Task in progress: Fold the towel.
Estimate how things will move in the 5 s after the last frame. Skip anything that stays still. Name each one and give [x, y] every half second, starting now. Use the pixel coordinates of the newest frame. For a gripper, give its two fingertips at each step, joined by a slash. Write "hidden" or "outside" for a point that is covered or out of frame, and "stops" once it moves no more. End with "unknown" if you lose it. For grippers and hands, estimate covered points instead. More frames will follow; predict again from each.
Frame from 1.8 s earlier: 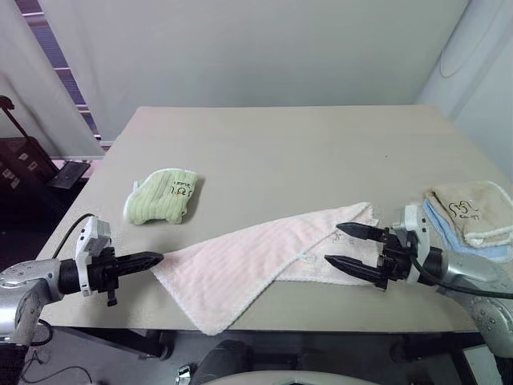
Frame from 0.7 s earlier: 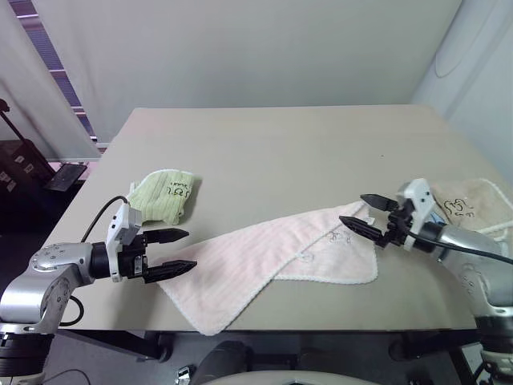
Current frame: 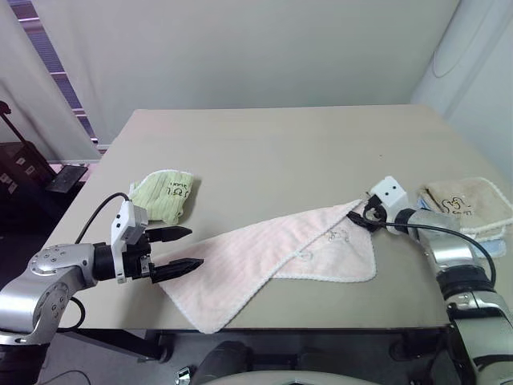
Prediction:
pink towel: [260, 261] [261, 257] [267, 239] [282, 205] [294, 189] [296, 185] [295, 186] [297, 191] [299, 192] [301, 192] [293, 184]
left gripper: [192, 231]/[204, 261] [194, 232]/[205, 261] [202, 227]/[211, 258] [228, 226]/[236, 260] [266, 245]/[270, 277] [279, 249]/[284, 272] [273, 260]/[275, 267] [266, 260]/[268, 270] [269, 258]/[270, 270] [272, 258]/[273, 268] [246, 205]/[246, 208]
right gripper: [358, 209]/[346, 214] [357, 191]/[351, 194] [355, 151]/[353, 153] [357, 99]/[355, 102] [364, 89]/[362, 92] [365, 92]/[363, 96] [367, 96]/[364, 99] [370, 105]/[368, 108] [372, 108]/[370, 111] [373, 108]/[371, 111] [376, 109]/[374, 112]

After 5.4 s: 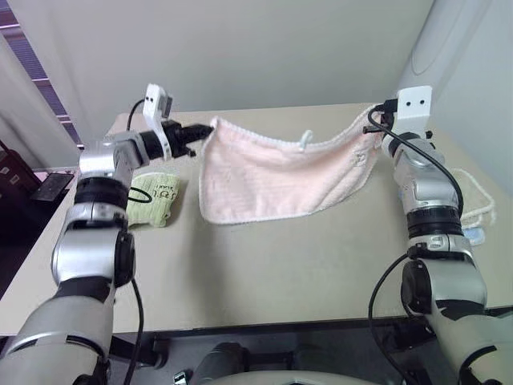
pink towel: [282, 174] [284, 148] [277, 187] [274, 224] [273, 245] [273, 254] [272, 248] stops
left gripper: [213, 128]/[213, 130] [202, 121]/[202, 124] [180, 181]/[180, 184] [163, 224]/[163, 227] [155, 243]/[155, 246] [160, 242]/[160, 244] [173, 220]/[177, 225] [179, 218]/[187, 232] [198, 230]/[204, 253] [212, 237]/[218, 262] [219, 241]/[226, 265]
right gripper: [379, 111]/[377, 114] [380, 118]/[378, 121] [380, 181]/[379, 183] [386, 226]/[384, 228] [394, 254]/[391, 257] [385, 252]/[382, 255] [363, 221]/[353, 228] [366, 225]/[349, 239] [377, 239]/[374, 254] [369, 247]/[367, 262] [366, 249]/[367, 265]

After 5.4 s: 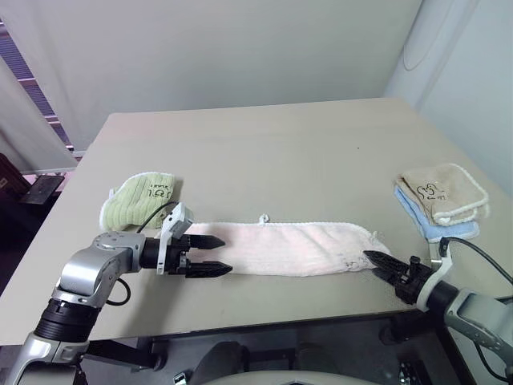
pink towel: [272, 249] [296, 251] [313, 254] [282, 253] [278, 256] stops
left gripper: [225, 243]/[233, 268] [220, 240]/[228, 263] [217, 239]/[225, 262] [214, 240]/[223, 263] [213, 237]/[221, 259] [257, 221]/[259, 231] [299, 244]/[299, 247] [299, 243]/[301, 254] [259, 227]/[264, 241] [194, 244]/[201, 245] [187, 271]/[195, 267]
right gripper: [363, 251]/[368, 267] [394, 246]/[396, 252] [399, 243]/[400, 245] [308, 259]/[308, 261] [294, 261]/[289, 269] [319, 228]/[313, 238] [319, 231]/[317, 234] [311, 231]/[307, 236] [309, 221]/[300, 230] [300, 219]/[289, 230] [296, 219]/[285, 224]

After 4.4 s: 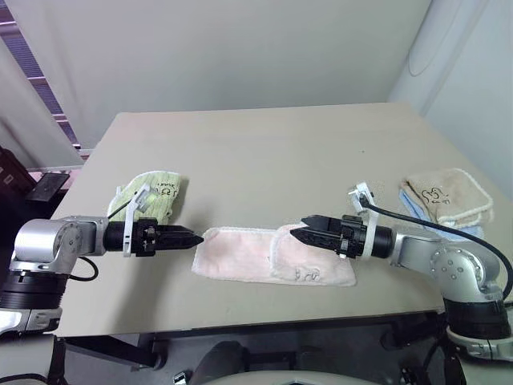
pink towel: [275, 256] [275, 256] [275, 256] [275, 256] [272, 255] [290, 253] [306, 250] [312, 254] stops
left gripper: [197, 237]/[204, 240] [184, 269]/[191, 266] [200, 278]/[212, 271] [204, 272]/[213, 263] [199, 263]/[204, 260] [228, 232]/[230, 231] [310, 254]/[312, 253] [343, 275]/[345, 275] [345, 245]/[350, 265] [291, 213]/[293, 218] [288, 221]/[291, 230]
right gripper: [301, 219]/[290, 232] [297, 218]/[285, 224] [295, 221]/[285, 224] [300, 216]/[291, 217] [309, 218]/[300, 219] [329, 217]/[312, 219] [379, 220]/[354, 221] [401, 231]/[371, 227] [398, 218]/[369, 215] [333, 199]/[329, 201] [326, 210]/[319, 217]

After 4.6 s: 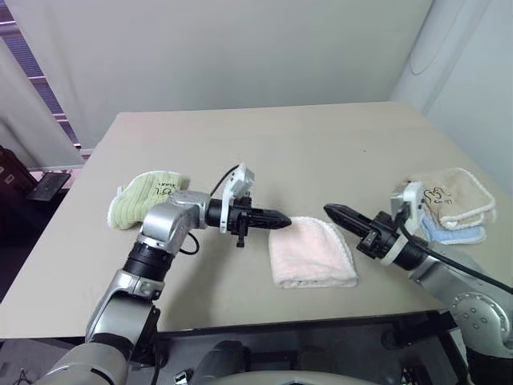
pink towel: [310, 253] [311, 253] [312, 254] [316, 254] [323, 254] [333, 254] [329, 250] [300, 216] [222, 135] [141, 126] [136, 170]
left gripper: [290, 221]/[292, 223] [287, 221]/[291, 232] [284, 221]/[290, 240] [281, 229]/[290, 241] [299, 251]/[311, 244] [315, 266]/[326, 249] [310, 257]/[313, 254] [285, 215]/[288, 213] [219, 131]/[222, 128] [147, 125]/[148, 120] [140, 174]/[141, 169]
right gripper: [326, 205]/[324, 208] [326, 211]/[318, 219] [326, 218]/[311, 230] [336, 210]/[322, 220] [340, 212]/[333, 216] [346, 211]/[343, 211] [355, 207]/[352, 207] [357, 201]/[354, 202] [344, 197]/[342, 198] [334, 199]/[332, 200] [326, 200]/[324, 201]

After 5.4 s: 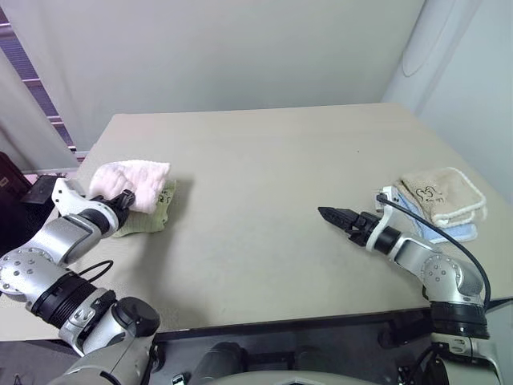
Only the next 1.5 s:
pink towel: [130, 186] [130, 190] [128, 192] [123, 194]
left gripper: [133, 199]/[133, 193] [129, 221]/[133, 202] [132, 238]/[148, 229] [183, 188]/[191, 215]
right gripper: [321, 207]/[317, 208] [322, 210]/[314, 211] [330, 205]/[314, 213] [337, 194]/[320, 213]

